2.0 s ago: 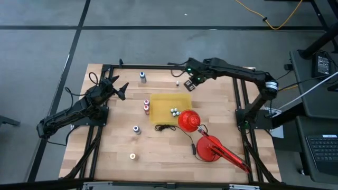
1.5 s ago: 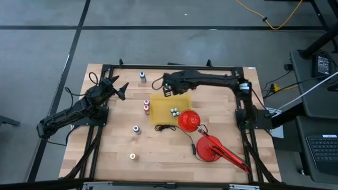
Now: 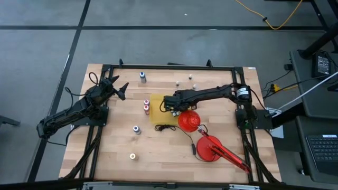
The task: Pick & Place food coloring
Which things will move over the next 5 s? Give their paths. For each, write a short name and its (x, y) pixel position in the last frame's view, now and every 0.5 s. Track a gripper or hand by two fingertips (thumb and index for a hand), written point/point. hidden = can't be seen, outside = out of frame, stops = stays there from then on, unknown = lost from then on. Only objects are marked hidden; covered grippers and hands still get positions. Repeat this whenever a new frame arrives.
robot's right gripper: (178, 108)/(180, 108) (179, 110)/(181, 110) (178, 109)/(184, 109) (178, 92)/(183, 89) (190, 78)/(196, 73) (193, 84)/(199, 79) (192, 88)/(197, 83) (193, 88)/(196, 85) (195, 86)/(197, 85) (191, 81)/(192, 79) (180, 89)/(182, 88)

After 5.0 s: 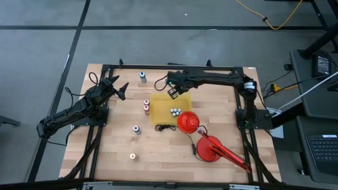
robot's right gripper: (180, 89)/(182, 88) (172, 102)/(174, 101) (176, 105)/(178, 103) (180, 106)/(182, 105) (179, 108)/(183, 107) (176, 100)/(180, 97) (178, 80)/(184, 75) (189, 69)/(195, 65) (188, 75)/(194, 71) (188, 79)/(192, 75) (189, 77)/(190, 76)

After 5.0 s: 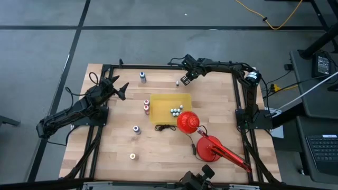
robot's right gripper: (189, 77)/(190, 76) (187, 74)/(188, 73) (176, 82)/(177, 81) (170, 102)/(171, 101) (173, 104)/(174, 103) (175, 104)/(177, 104) (177, 106)/(179, 105) (175, 104)/(178, 103) (173, 89)/(177, 86) (175, 80)/(178, 74) (172, 81)/(176, 76)

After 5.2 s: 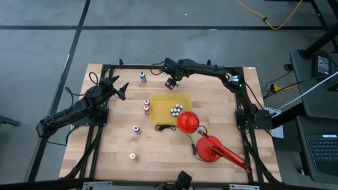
small white-capped food coloring bottle: (177, 84) hidden hidden hidden hidden hidden hidden hidden hidden (168, 117) (168, 117)
robot's right gripper: (172, 82)/(176, 76) (174, 84)/(178, 80) (177, 83)/(180, 81) (179, 83)/(180, 82) (174, 83)/(176, 81) (167, 94)/(169, 92) (168, 112)/(169, 110) (169, 115)/(170, 113) (168, 116)/(169, 113) (161, 105)/(163, 102) (163, 84)/(168, 76)

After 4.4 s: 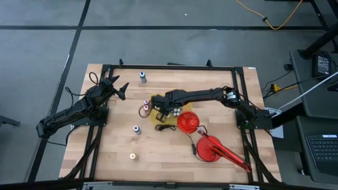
robot's right gripper: (164, 110)/(166, 107) (160, 89)/(165, 82) (179, 70)/(187, 59) (198, 71)/(207, 61) (210, 75)/(220, 67) (215, 76)/(225, 69) (213, 85)/(222, 79) (212, 89)/(220, 82) (216, 85)/(224, 78) stops

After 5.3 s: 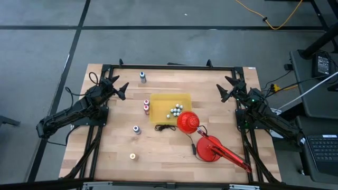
human hand: outside outside outside outside (111, 189)/(117, 185) (125, 181)/(129, 175) (134, 175)/(136, 169) (135, 173)/(137, 168) (135, 173)/(137, 168) outside outside
robot's left gripper: (120, 76)/(128, 82) (119, 75)/(127, 79) (111, 68)/(121, 72) (117, 59)/(129, 61) (129, 59)/(141, 60) (135, 68)/(146, 71) (137, 73)/(148, 76) (139, 73)/(146, 76) (140, 74)/(144, 75) (142, 72)/(146, 74) (147, 77)/(149, 79)

